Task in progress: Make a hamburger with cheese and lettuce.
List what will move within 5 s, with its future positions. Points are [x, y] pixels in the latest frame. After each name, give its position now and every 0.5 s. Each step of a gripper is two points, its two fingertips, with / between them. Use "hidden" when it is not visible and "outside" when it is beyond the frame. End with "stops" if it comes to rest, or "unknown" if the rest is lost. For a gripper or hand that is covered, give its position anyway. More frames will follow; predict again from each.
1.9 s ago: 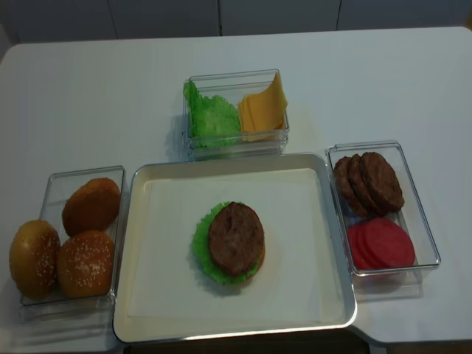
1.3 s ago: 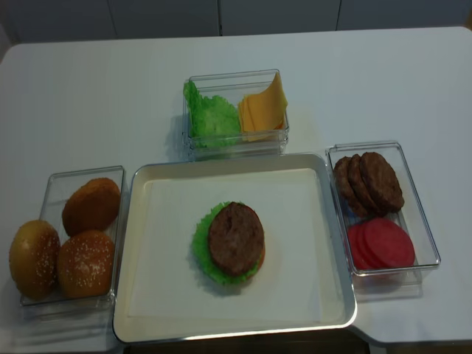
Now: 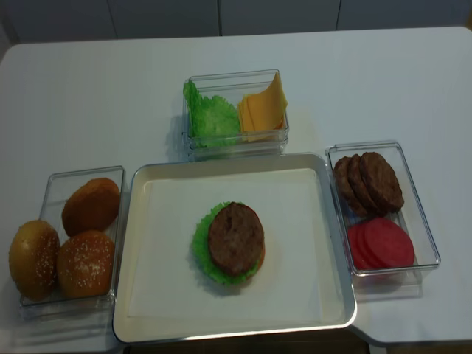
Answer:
black robot gripper: outside outside outside outside outside outside outside [276, 71]/[306, 76] [269, 91]/[297, 95] [265, 100]/[293, 104] [260, 99]/[288, 103]

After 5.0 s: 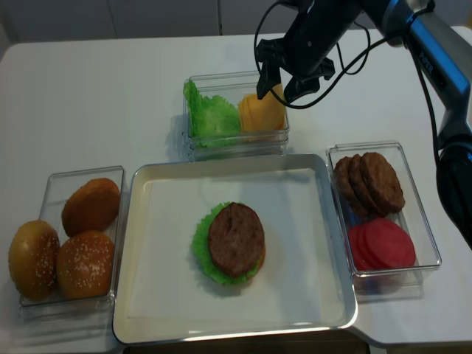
black robot gripper: [260, 99]/[288, 103] [265, 99]/[291, 103] [264, 96]/[291, 100] [264, 96]/[290, 100] [266, 98]/[289, 101] [270, 101]/[286, 102] [273, 103]/[285, 104] [276, 104]/[286, 105] [279, 105]/[285, 106] stops

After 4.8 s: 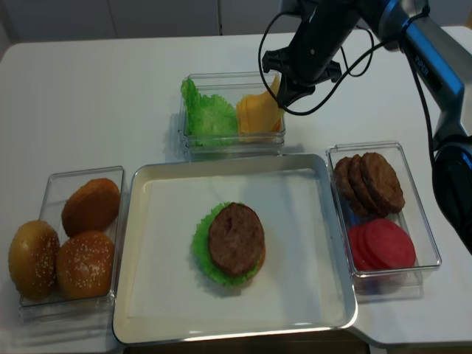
black robot gripper: [280, 108]/[284, 108] [281, 105]/[285, 106] [282, 104]/[287, 105] [283, 105]/[292, 105] [282, 102]/[294, 103] [278, 99]/[293, 100] [277, 100]/[292, 102] [279, 102]/[290, 103] [282, 105]/[288, 105] [282, 106]/[285, 106] [282, 100]/[285, 100]

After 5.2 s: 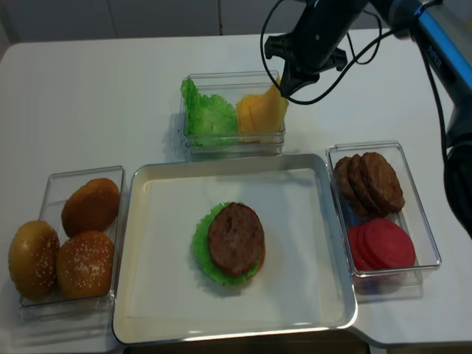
black robot gripper: [282, 97]/[285, 97] [283, 90]/[287, 90] [282, 87]/[290, 87] [277, 95]/[291, 96] [277, 97]/[290, 99] [279, 100]/[289, 101] [280, 102]/[286, 103] [281, 104]/[284, 104] [283, 98]/[286, 99] [286, 93]/[289, 94] [285, 88]/[298, 89]

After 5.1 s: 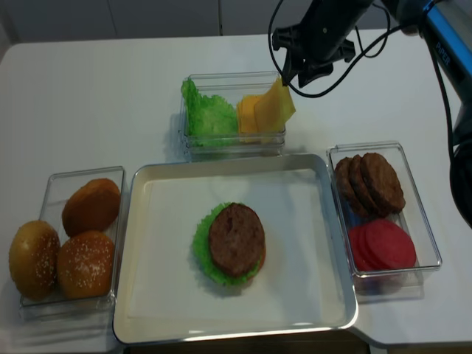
black robot gripper: [285, 86]/[300, 88] [275, 83]/[299, 86] [276, 86]/[299, 90] [278, 90]/[299, 94] [279, 92]/[298, 95] [281, 92]/[295, 95] [282, 93]/[293, 95] [282, 93]/[292, 95] [282, 94]/[291, 96] [281, 97]/[288, 97] [280, 99]/[286, 99]

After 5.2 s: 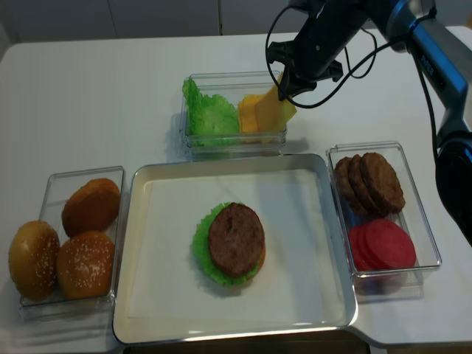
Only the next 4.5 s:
yellow cheese slice: [276, 106] [275, 107] [279, 102] [281, 95] [279, 89] [277, 83] [276, 75] [275, 58] [267, 44] [271, 55]
black robot gripper: [280, 100]/[285, 100] [281, 102]/[284, 102] [284, 96]/[287, 96] [283, 87]/[286, 87] [279, 82]/[282, 82] [277, 75]/[280, 75] [275, 67]/[278, 67] [275, 49]/[278, 49] [267, 32]/[271, 32] [270, 44]/[274, 44]

